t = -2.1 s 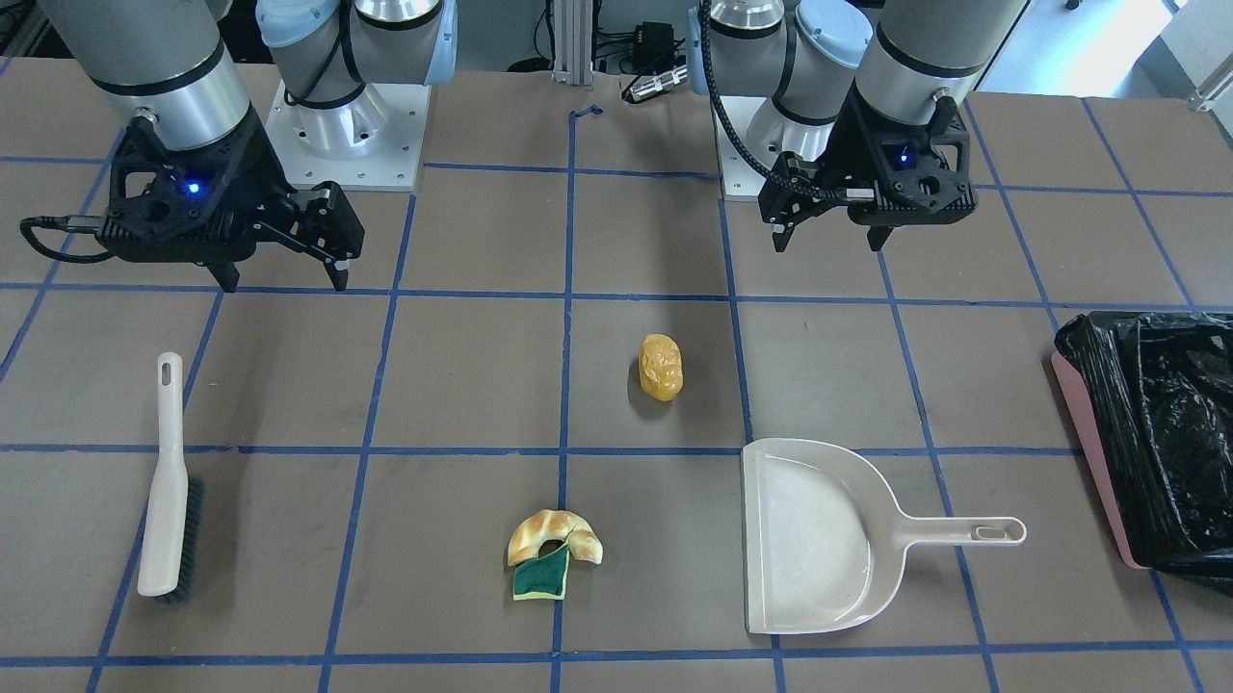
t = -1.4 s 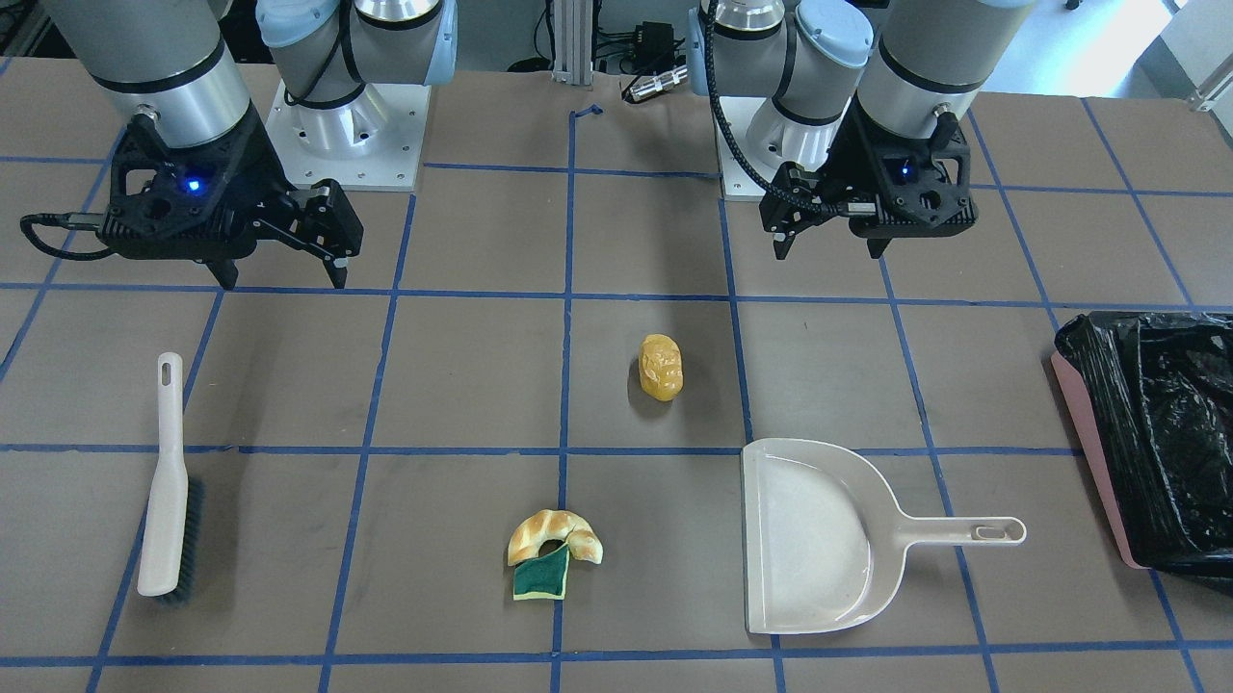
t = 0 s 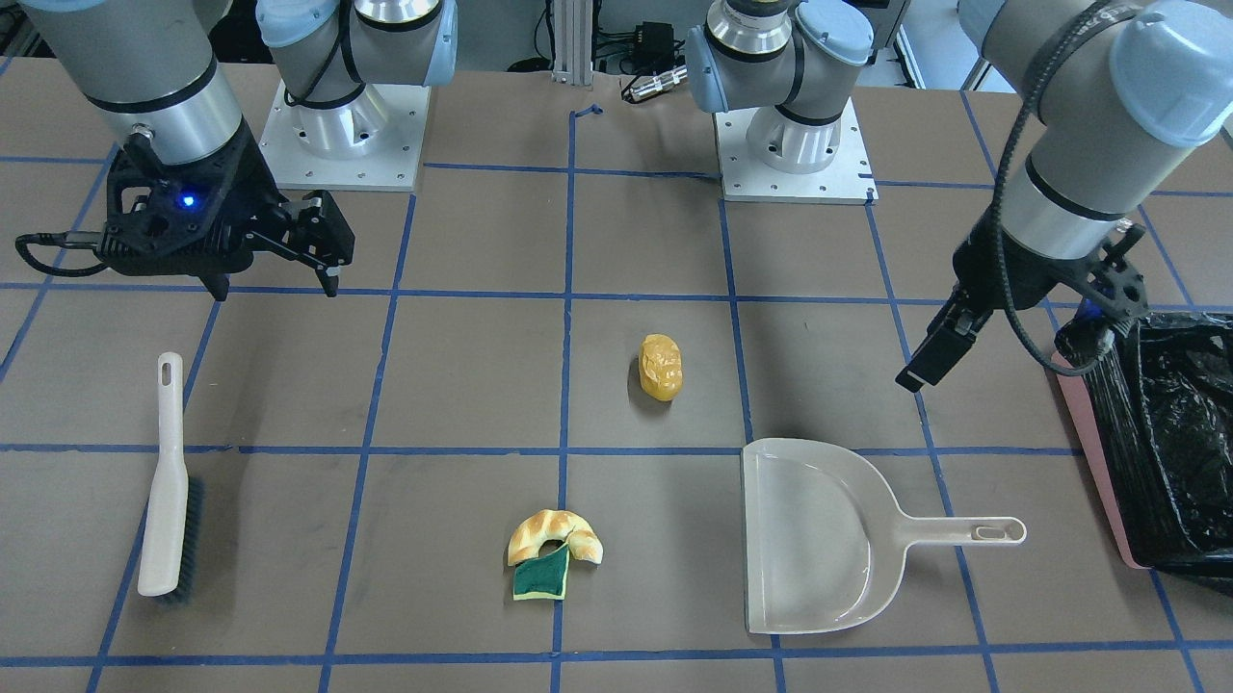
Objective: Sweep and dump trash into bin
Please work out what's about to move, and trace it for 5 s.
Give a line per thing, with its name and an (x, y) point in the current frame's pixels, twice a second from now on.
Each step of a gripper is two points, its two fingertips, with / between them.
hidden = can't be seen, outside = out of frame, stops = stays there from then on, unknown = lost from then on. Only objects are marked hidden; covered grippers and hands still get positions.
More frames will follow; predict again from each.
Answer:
white hand brush: (168, 493) (168, 493) (168, 493) (168, 493) (168, 493) (168, 493) (168, 493) (168, 493) (163, 498) (152, 510) (185, 516)
white dustpan: (840, 533) (840, 533) (840, 533) (840, 533) (840, 533) (840, 533) (839, 530) (840, 528) (831, 536) (807, 550) (779, 562)
robot's left gripper: (935, 332)/(901, 386) (951, 362)/(945, 432) (993, 429)/(998, 508) (1006, 508)/(1024, 591) (984, 489)/(996, 568) (972, 479)/(978, 549) (966, 503)/(970, 553) (964, 524)/(967, 552) (967, 513)/(971, 541) (954, 508)/(961, 538) (901, 518)/(910, 547)
robot's right gripper: (330, 291)/(229, 294) (217, 305)/(113, 315) (154, 335)/(61, 352) (181, 363)/(98, 380) (202, 386)/(125, 402) (209, 402)/(137, 416) (206, 404)/(150, 413) (194, 401)/(156, 407) (196, 400)/(167, 402) (181, 405)/(159, 407) (191, 414)/(168, 416)

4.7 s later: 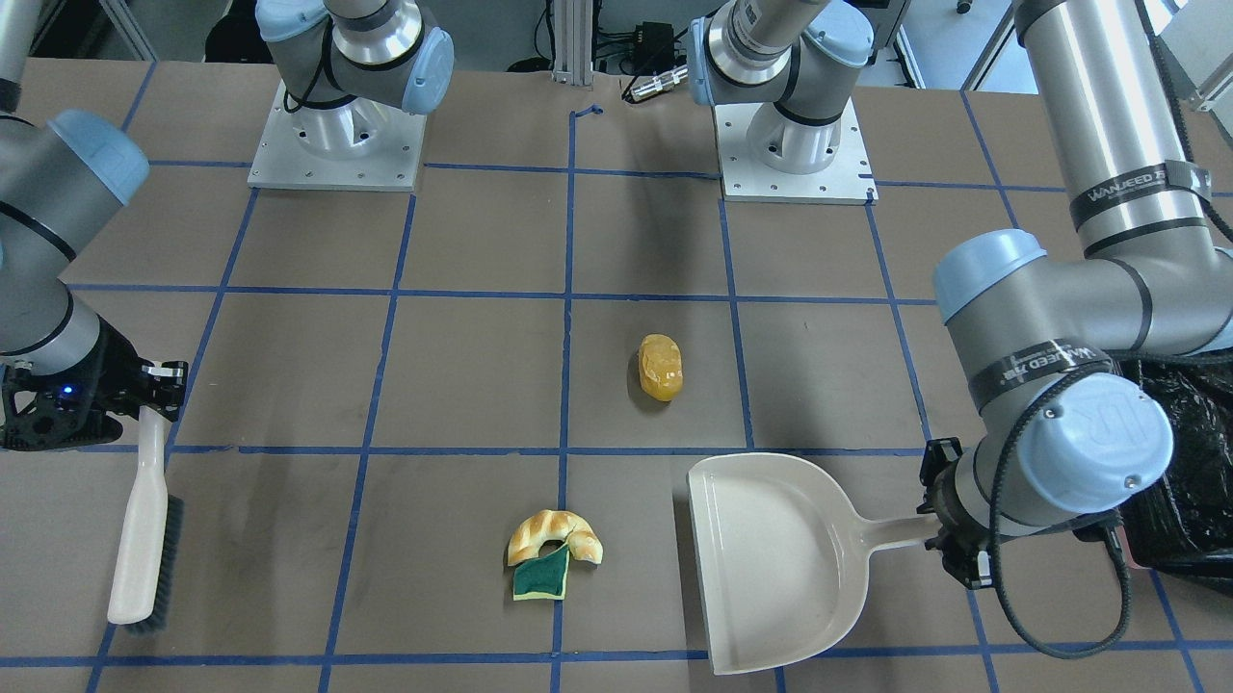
white hand brush: (146, 516) (221, 517) (299, 521) (384, 530) (465, 537) (519, 515) (572, 494) (513, 500) (434, 511) (392, 505) (415, 469)
white dustpan: (796, 556) (763, 568) (734, 571) (710, 557) (686, 544) (664, 536) (643, 529) (626, 523) (611, 517) (622, 497) (682, 448)
croissant: (555, 535) (555, 535) (555, 535) (555, 535) (558, 534) (595, 517) (633, 501) (626, 499) (612, 499) (623, 482) (681, 434)
green and yellow sponge: (541, 574) (541, 574) (541, 574) (541, 574) (545, 572) (580, 556) (615, 539) (612, 538) (602, 539) (616, 522) (676, 475)
robot's left gripper: (927, 513)/(935, 543) (883, 522)/(892, 551) (856, 523)/(865, 552) (829, 514)/(837, 543) (801, 503)/(806, 530) (781, 499)/(786, 526) (763, 500)/(767, 527) (731, 510)/(730, 537) (724, 512)/(722, 539) (740, 505)/(739, 533) (790, 459)/(791, 488)
robot's right gripper: (175, 412)/(152, 415) (235, 413)/(211, 413) (336, 415)/(314, 414) (437, 423)/(416, 420) (497, 437)/(476, 435) (545, 417)/(525, 416) (594, 397)/(574, 395) (580, 392)/(559, 390) (504, 388)/(482, 387) (368, 407)/(344, 404) (322, 380)/(298, 377)

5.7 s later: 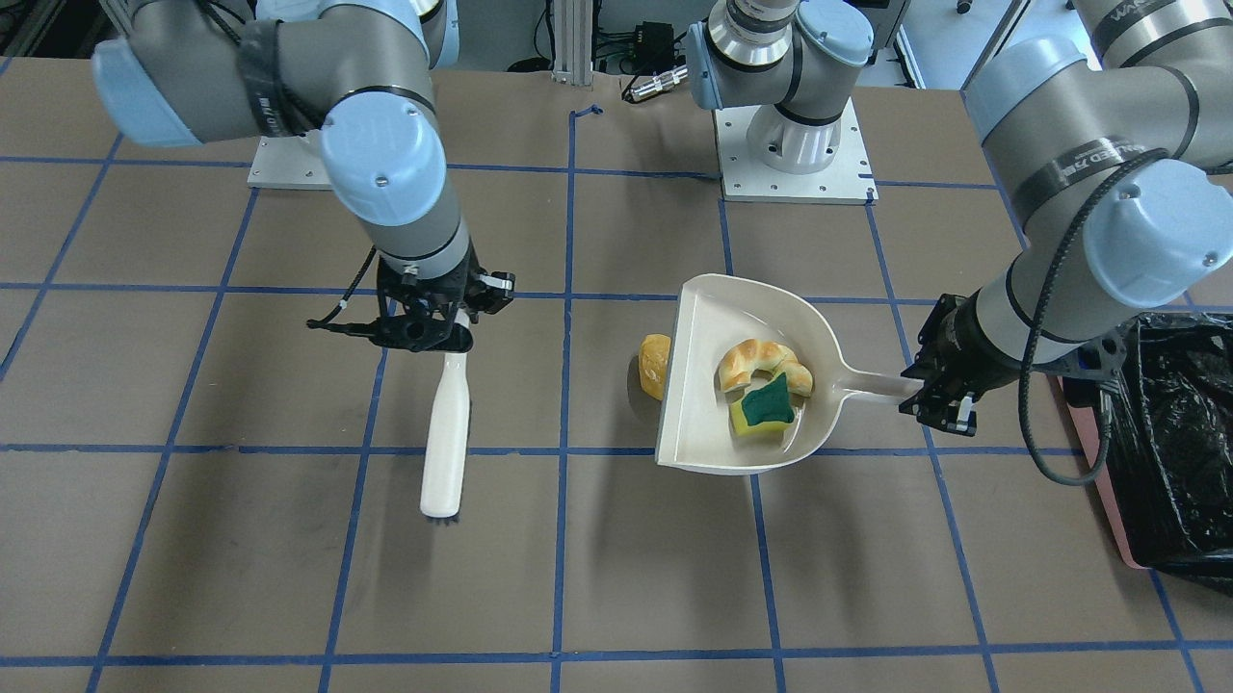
white hand brush: (449, 416) (505, 396) (551, 377) (573, 360) (596, 342) (625, 332) (660, 344) (616, 353) (571, 361) (522, 373) (407, 415)
white dustpan: (769, 377) (793, 393) (801, 402) (776, 394) (751, 387) (726, 382) (705, 387) (707, 384) (708, 382) (716, 380) (813, 394)
yellow potato: (661, 366) (661, 366) (660, 365) (659, 363) (658, 361) (667, 358) (703, 351) (713, 353) (724, 354) (740, 357) (833, 368)
croissant: (765, 366) (788, 383) (796, 392) (772, 385) (748, 377) (726, 377) (713, 397) (711, 399) (709, 401) (714, 403) (811, 416)
green and yellow sponge: (763, 406) (789, 419) (799, 425) (775, 417) (750, 410) (725, 409) (701, 426) (701, 428) (701, 429) (708, 432) (809, 447)
robot's left gripper: (904, 383)/(903, 411) (934, 374)/(935, 399) (923, 383)/(929, 407) (889, 381)/(895, 404) (848, 360)/(851, 382) (838, 364)/(841, 386) (812, 373)/(814, 395) (792, 377)/(791, 399) (794, 382)/(792, 405) (841, 391)/(839, 415) (926, 407)/(926, 433)
robot's right gripper: (469, 316)/(448, 314) (528, 298)/(508, 295) (564, 286)/(545, 284) (590, 263)/(572, 261) (616, 247)/(599, 245) (642, 253)/(624, 251) (689, 263)/(672, 262) (680, 265)/(662, 263) (648, 234)/(629, 230) (560, 271)/(540, 267) (418, 334)/(396, 331)

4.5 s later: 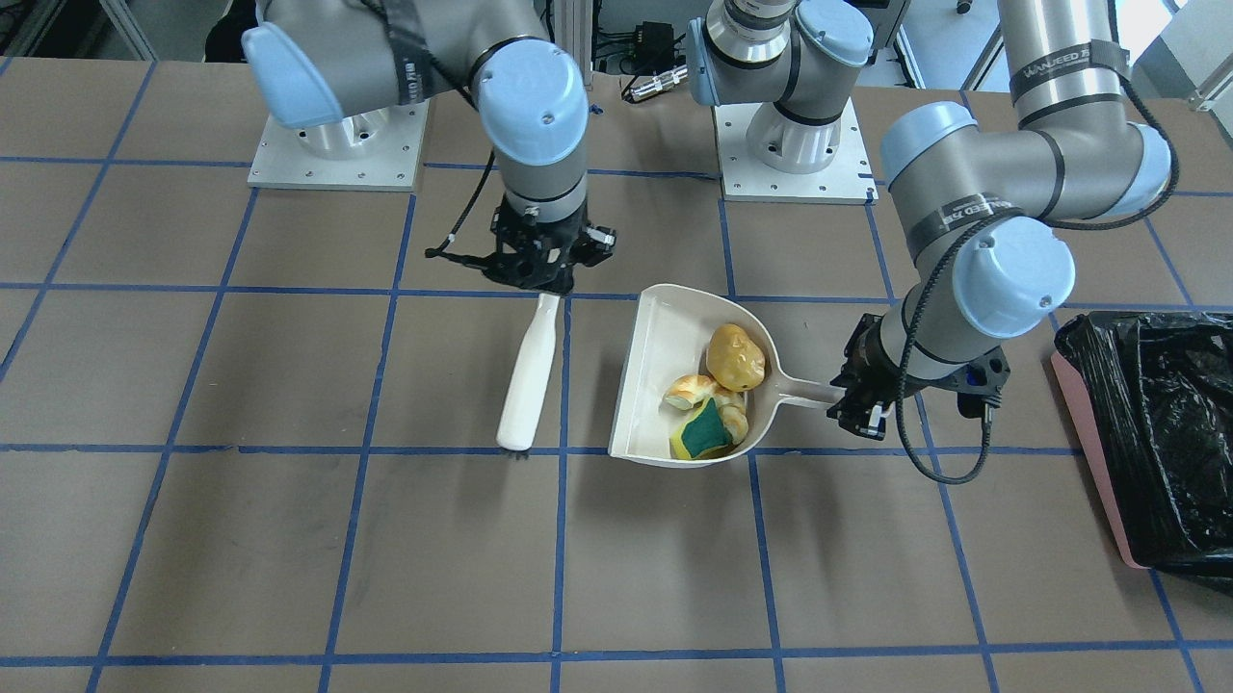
white hand brush: (530, 370) (415, 412) (301, 455) (200, 491) (153, 502) (147, 510) (148, 515) stops
white dustpan: (709, 379) (806, 393) (904, 407) (1006, 420) (1129, 431) (1199, 430) (1231, 427) hidden hidden hidden hidden
yellow potato: (734, 356) (826, 367) (919, 378) (1019, 388) (1147, 392) hidden hidden hidden hidden hidden (1160, 465)
croissant: (707, 402) (804, 415) (902, 429) (1007, 441) (1146, 451) hidden hidden hidden hidden hidden hidden
green and yellow sponge: (701, 431) (802, 446) (903, 462) (1013, 476) (1161, 489) hidden hidden hidden hidden hidden hidden
robot's left gripper: (836, 390)/(834, 414) (920, 406)/(920, 431) (1005, 421)/(1009, 447) (1136, 409)/(1143, 436) outside outside outside outside outside outside outside
robot's right gripper: (569, 266)/(549, 261) (426, 331)/(405, 328) (324, 368)/(301, 367) (237, 389)/(214, 388) (191, 403)/(168, 401) (176, 416)/(154, 415) (186, 414)/(165, 414) (185, 417)/(163, 416) stops

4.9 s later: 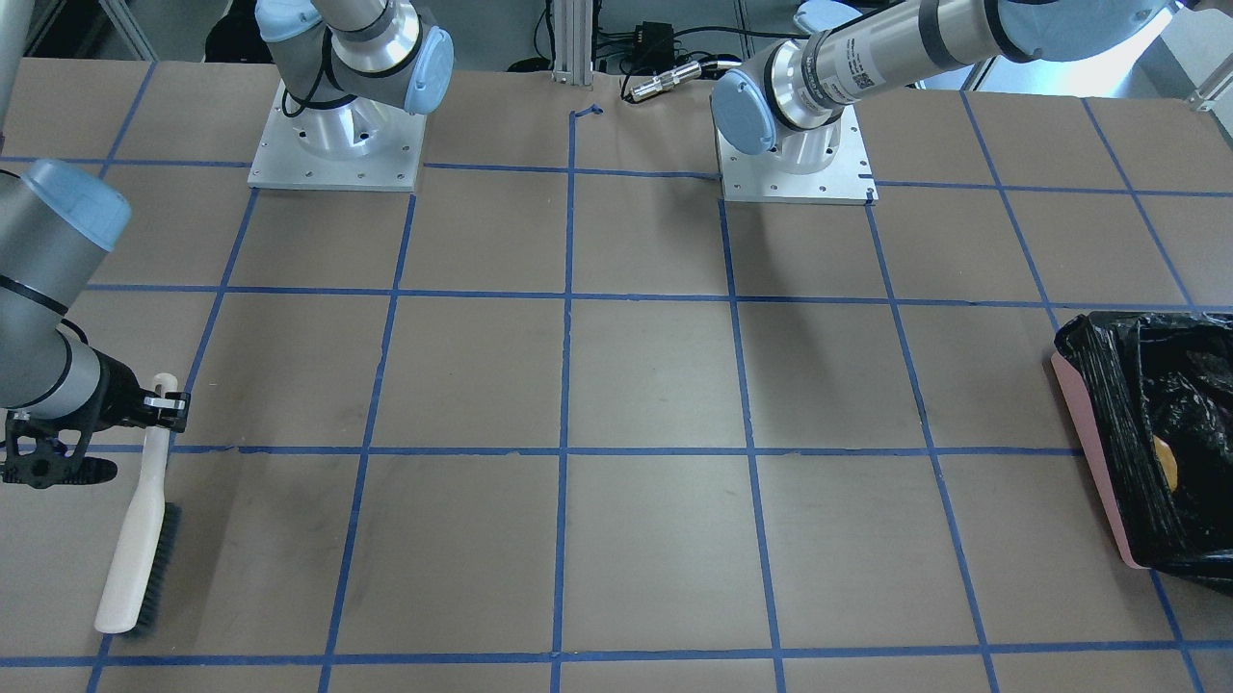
white dustpan: hidden hidden hidden (1225, 436) (1187, 475) (1107, 515) (991, 556) (941, 562) (901, 561) (862, 560) (852, 554)
robot's left gripper: outside outside outside outside outside outside (1138, 551)/(1145, 582) (1050, 556)/(1058, 587) (993, 539)/(1001, 569) (980, 531)/(986, 560) (975, 528)/(979, 556)
robot's right gripper: (182, 423)/(160, 422) (191, 422)/(147, 421) (174, 416)/(115, 413) (157, 376)/(83, 373) (176, 316)/(92, 312) (254, 301)/(157, 298) (287, 286)/(189, 287) (305, 261)/(208, 264) (346, 275)/(251, 277) (365, 281)/(270, 284) (360, 283)/(265, 285)

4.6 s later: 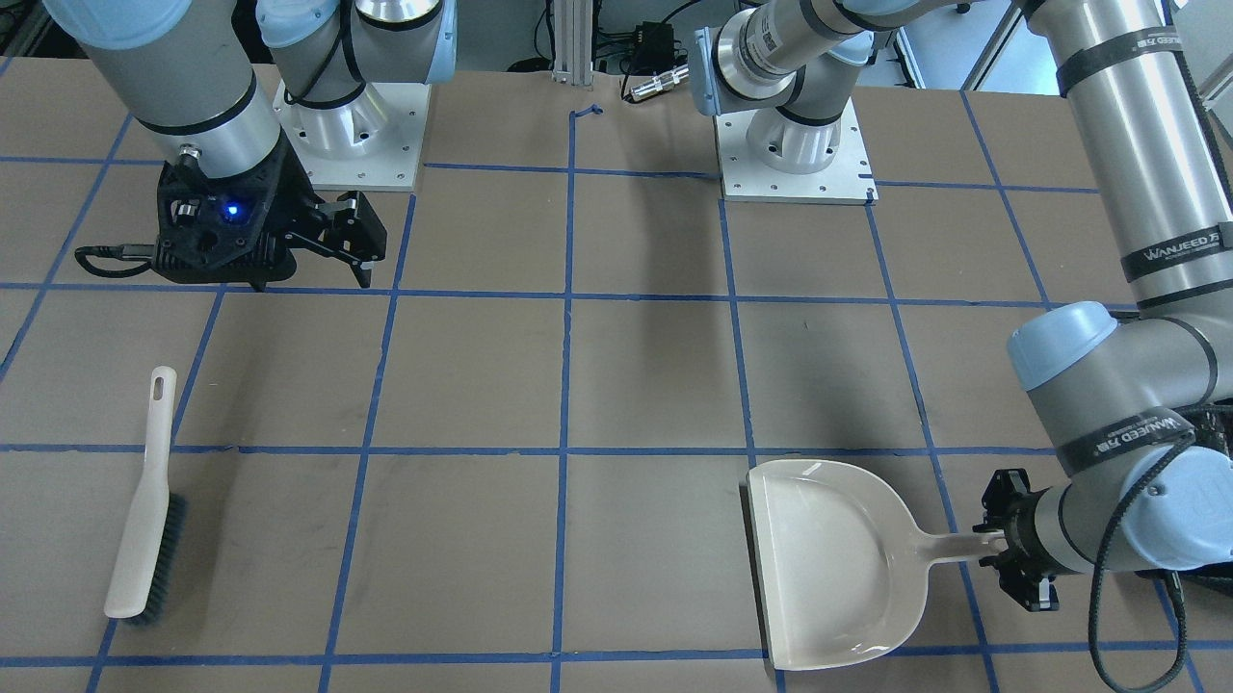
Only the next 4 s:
robot's left gripper: (980, 531)/(986, 560) (973, 525)/(977, 553) (972, 523)/(976, 552) (977, 499)/(989, 571) (1010, 499)/(1026, 583) (1051, 488)/(1055, 577) (1074, 451)/(1034, 526) (1029, 422)/(939, 462) (914, 397)/(813, 405)
robot's right gripper: (364, 281)/(269, 284) (358, 284)/(262, 285) (347, 293)/(251, 292) (344, 294)/(247, 293) stops

